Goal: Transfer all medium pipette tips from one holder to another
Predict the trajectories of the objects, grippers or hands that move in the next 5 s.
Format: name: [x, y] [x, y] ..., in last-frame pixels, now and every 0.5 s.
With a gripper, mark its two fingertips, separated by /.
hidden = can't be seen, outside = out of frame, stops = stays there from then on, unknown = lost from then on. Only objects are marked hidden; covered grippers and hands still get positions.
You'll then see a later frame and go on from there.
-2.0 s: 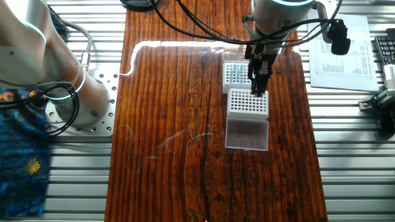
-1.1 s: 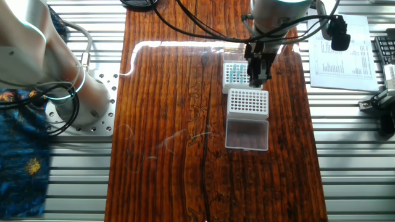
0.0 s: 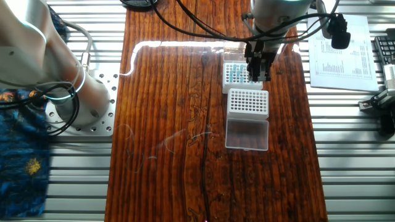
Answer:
gripper: [252, 78]/[252, 78] [252, 78]/[252, 78] [252, 78]/[252, 78] [252, 78]/[252, 78] [252, 78]/[252, 78] [250, 76]/[250, 76] [250, 75]/[251, 80] [254, 77]/[254, 77] [259, 70]/[259, 70] [263, 68]/[263, 68] [271, 70]/[271, 70]

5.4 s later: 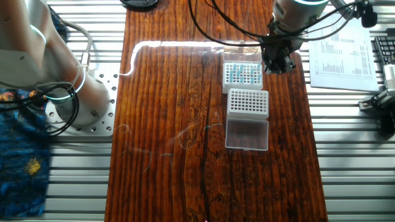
gripper: [268, 72]/[268, 72] [264, 73]/[267, 78] [258, 76]/[262, 81] [257, 75]/[261, 80] [256, 77]/[258, 79] [257, 77]/[258, 78] [255, 76]/[258, 81] [253, 78]/[257, 82] [254, 79]/[255, 80] [255, 76]/[257, 77] [256, 67]/[257, 68]

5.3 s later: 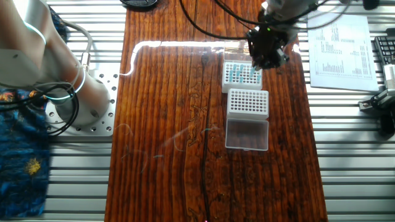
blue pipette tip: [252, 72] [248, 81] [240, 92] [240, 96] [240, 101] [238, 102] [235, 103] [234, 104] stops
gripper: [256, 67]/[257, 68] [248, 78]/[249, 79] [243, 90]/[244, 91] [242, 92]/[244, 94] [243, 97]/[245, 98] [238, 98]/[239, 99] [237, 98]/[238, 99] [237, 99]/[238, 100] [235, 97]/[240, 101] [251, 91]/[256, 96] [254, 79]/[258, 84]

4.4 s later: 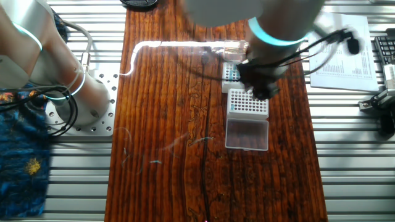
gripper: [247, 93]/[251, 98] [254, 81]/[258, 86] [254, 76]/[258, 81] [252, 75]/[255, 81] [247, 75]/[250, 81] [245, 76]/[248, 81] [243, 76]/[246, 81] [243, 77]/[246, 82] [241, 77]/[244, 82] [242, 79]/[243, 81] [242, 78]/[243, 79]

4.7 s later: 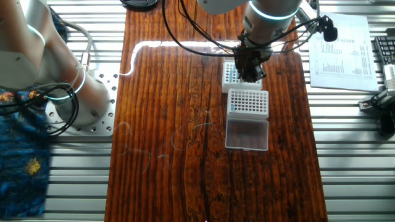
blue pipette tip: [241, 80] [242, 78] [246, 76] [251, 74] [255, 87] [256, 96] [252, 99] [247, 102] [243, 105] [243, 105] [242, 108]
gripper: [242, 79]/[243, 81] [243, 77]/[244, 78] [247, 75]/[248, 76] [253, 72]/[254, 73] [256, 82]/[257, 83] [258, 97]/[259, 99] [251, 102]/[253, 103] [249, 103]/[250, 104] [245, 103]/[246, 104] stops

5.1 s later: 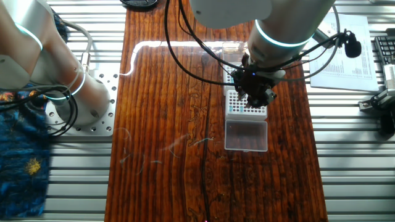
gripper: [244, 100]/[248, 104] [247, 89]/[252, 94] [247, 76]/[251, 81] [241, 80]/[245, 85] [236, 78]/[240, 83] [233, 78]/[237, 83] stops

